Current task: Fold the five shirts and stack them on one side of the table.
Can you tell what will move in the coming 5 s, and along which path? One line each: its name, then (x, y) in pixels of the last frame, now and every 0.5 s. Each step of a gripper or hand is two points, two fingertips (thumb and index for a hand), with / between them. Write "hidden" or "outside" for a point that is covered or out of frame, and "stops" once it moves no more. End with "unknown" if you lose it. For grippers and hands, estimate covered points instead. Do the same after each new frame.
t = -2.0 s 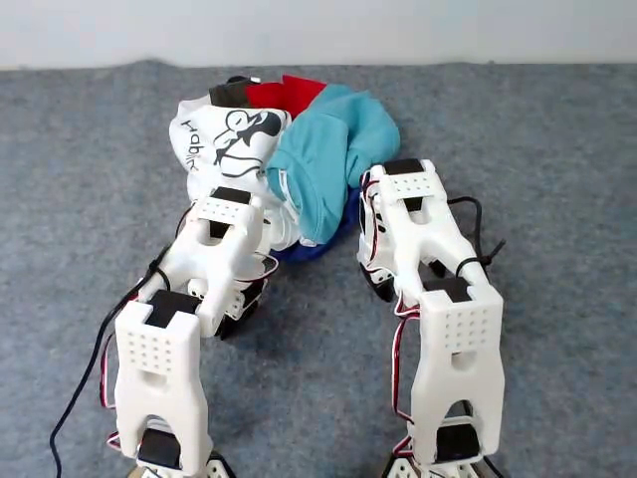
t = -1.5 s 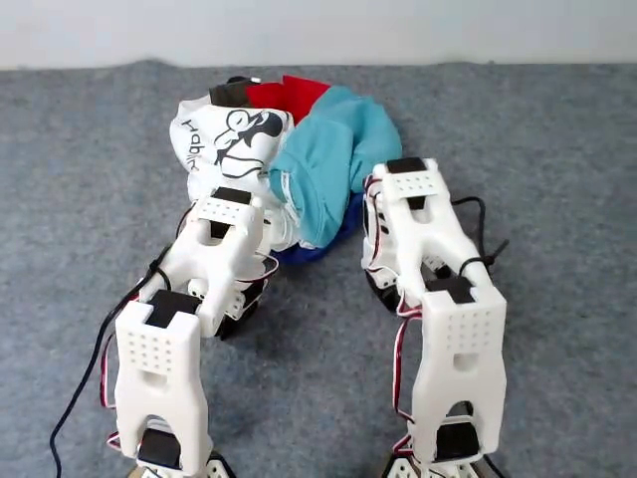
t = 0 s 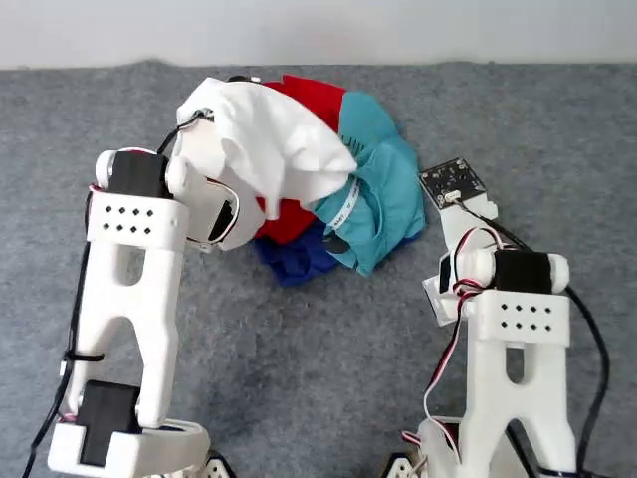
white printed shirt: (261, 161) (251, 224) (299, 264) (283, 245) (274, 234) (273, 234) (269, 234) (297, 202) (369, 152) (462, 151) (474, 163)
teal shirt: (370, 182) (373, 184) (394, 187) (403, 198) (408, 204) (408, 204) (408, 204) (408, 204) (410, 204) (415, 204) (417, 204)
left gripper: (204, 239)/(213, 242) (228, 400)/(237, 405) (328, 386)/(334, 394) (262, 363)/(270, 369) (222, 350)/(231, 354) (220, 350)/(229, 354) (209, 351)/(218, 354) (212, 359)/(221, 362) (225, 369)/(234, 374) stops
right gripper: (458, 327)/(493, 324) (468, 331)/(503, 331) (473, 329)/(508, 331) (465, 338)/(505, 336) (459, 348)/(508, 331) (458, 352)/(516, 315) (459, 347)/(520, 306) (455, 358)/(519, 316) (447, 380)/(513, 341) stops
human hand: outside outside outside outside outside outside outside (310, 196)/(323, 148) (422, 95)/(455, 41) (468, 40)/(488, 15) outside

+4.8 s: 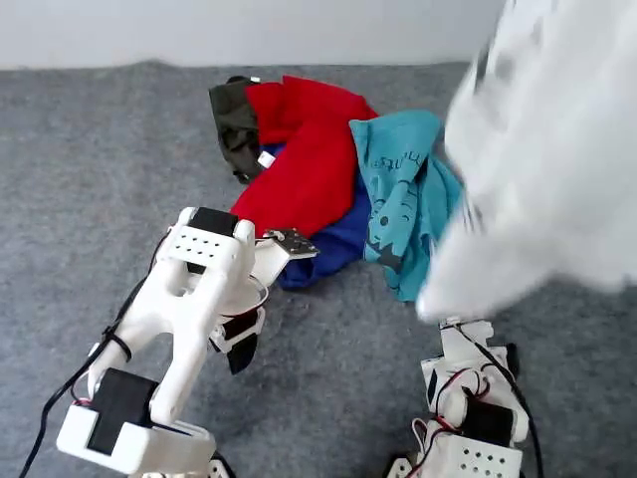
white printed shirt: (542, 154) (372, 176) (304, 193) (304, 204) stops
left gripper: (225, 369)/(234, 374) (225, 370)/(234, 375) (225, 370)/(234, 375) (224, 373)/(233, 378) (222, 383)/(231, 388) (221, 384)/(230, 389) (214, 382)/(224, 387) (203, 374)/(213, 378) (208, 327)/(226, 333) (239, 285)/(266, 296) (261, 270)/(284, 281)
right gripper: (446, 383)/(513, 346) (446, 383)/(513, 346) (446, 383)/(513, 346) (446, 383)/(513, 346) (446, 383)/(513, 346) (446, 383)/(513, 346) (446, 383)/(513, 346) (446, 383)/(513, 346) (446, 383)/(513, 346) (446, 383)/(513, 346) (469, 373)/(545, 345)

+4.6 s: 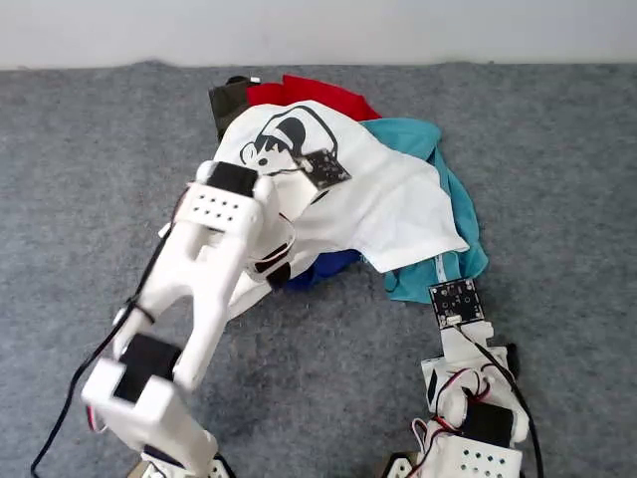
white printed shirt: (304, 204) (304, 203) (304, 203) (304, 202) (211, 213) (118, 225) (95, 238) (90, 249) stops
teal shirt: (420, 208) (420, 207) (420, 207) (420, 206) (404, 216) (387, 226) (384, 228) (384, 228) (384, 228) (384, 228) (391, 226)
red shirt: (303, 151) (303, 151) (303, 150) (304, 149) (288, 149) (272, 149) (266, 152) stops
dark blue shirt: (323, 217) (323, 216) (323, 215) (323, 214) (228, 230) (133, 246) (110, 251) (105, 254) stops
dark olive shirt: (254, 129) (254, 129) (255, 128) (256, 127) (261, 126) (266, 125) stops
left gripper: (247, 277)/(276, 290) (264, 268)/(286, 278) (281, 260)/(297, 267) (299, 251)/(308, 256) (163, 239)/(170, 240) (27, 227)/(32, 224) (12, 214)/(33, 204) (25, 207)/(80, 192) (100, 220)/(157, 213) (264, 262)/(317, 278) (327, 252)/(350, 261)
right gripper: (446, 383)/(513, 346) (475, 370)/(554, 345) (504, 357)/(595, 345) (532, 344)/(635, 345) (530, 346)/(635, 348) (528, 348)/(635, 352) (524, 354)/(630, 356) (518, 361)/(615, 362) (529, 347)/(635, 350) (533, 351)/(635, 359) (543, 363)/(635, 386)

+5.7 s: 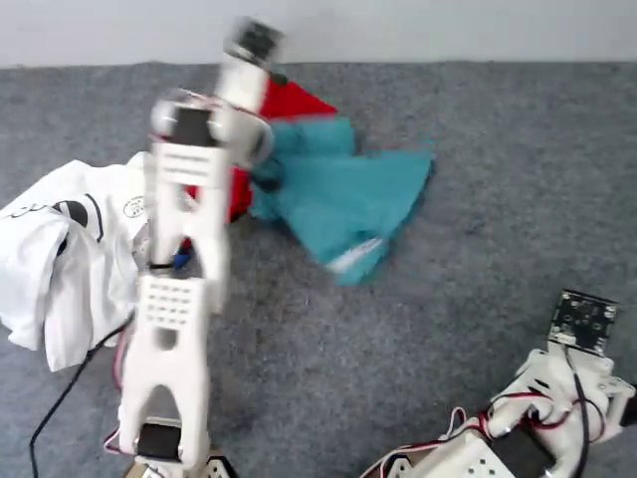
teal shirt: (336, 194) (85, 157) (69, 169) (89, 191) (99, 215) (102, 224) stops
red shirt: (263, 154) (257, 158) (257, 158) (257, 158) (257, 158) (257, 158) (257, 158) (258, 156) (249, 152) (233, 152) (236, 152)
left gripper: (257, 182)/(267, 185) (35, 164)/(45, 161) (2, 176)/(17, 172) (10, 197)/(44, 188) (3, 219)/(41, 199) (60, 187)/(118, 164) (159, 144)/(240, 124) (211, 171)/(257, 168) (149, 163)/(159, 162) (97, 156)/(107, 153) (151, 167)/(162, 165)

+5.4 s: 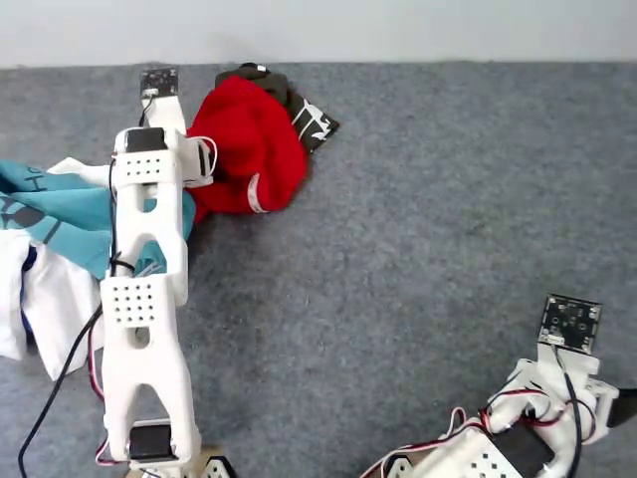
red shirt: (239, 151) (251, 152) (335, 154) (330, 230) (327, 260) stops
left gripper: (195, 176)/(206, 175) (230, 158)/(240, 159) (304, 170)/(315, 175) (332, 275)/(346, 283) (311, 252)/(357, 256) (238, 212)/(296, 212) (210, 223)/(256, 222) (236, 237)/(269, 242) (247, 226)/(277, 230) (257, 216)/(284, 219) (262, 204)/(284, 207)
right gripper: (535, 373)/(635, 392) (535, 373)/(635, 392) (536, 373)/(635, 393) (541, 368)/(635, 398) (525, 347)/(621, 373) (525, 328)/(606, 333) (510, 257)/(565, 255) (399, 228)/(438, 222) (404, 230)/(438, 224) (408, 233)/(438, 227) (411, 236)/(436, 231)

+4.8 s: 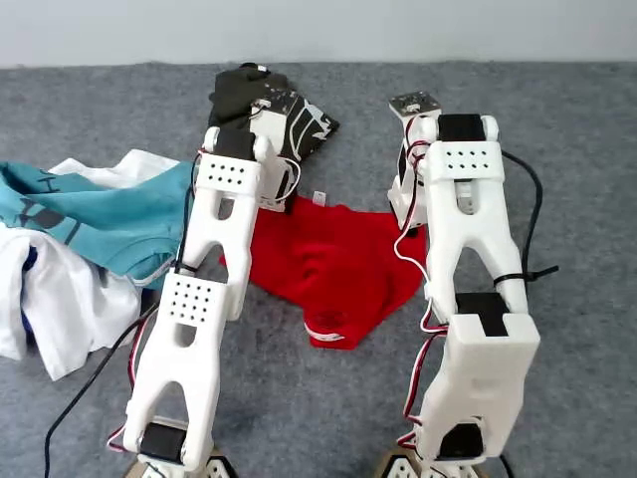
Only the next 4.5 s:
red shirt: (327, 260) (328, 258) (328, 256) (328, 257) (330, 262) (332, 258) (333, 239) (336, 248) (340, 283) (344, 282)
left gripper: (264, 209)/(289, 212) (260, 196)/(277, 198) (257, 182)/(266, 184) (236, 236)/(244, 239) (232, 283)/(240, 286) (232, 284)/(240, 287) (228, 259)/(236, 262) (220, 243)/(229, 246) (211, 245)/(220, 248) (211, 245)/(220, 248)
right gripper: (411, 235)/(438, 229) (412, 238)/(432, 233) (412, 241)/(426, 237) (373, 233)/(400, 225) (346, 237)/(367, 231) (360, 223)/(370, 220) (388, 200)/(398, 198) (411, 218)/(421, 216) (428, 259)/(438, 257) (459, 259)/(469, 259)

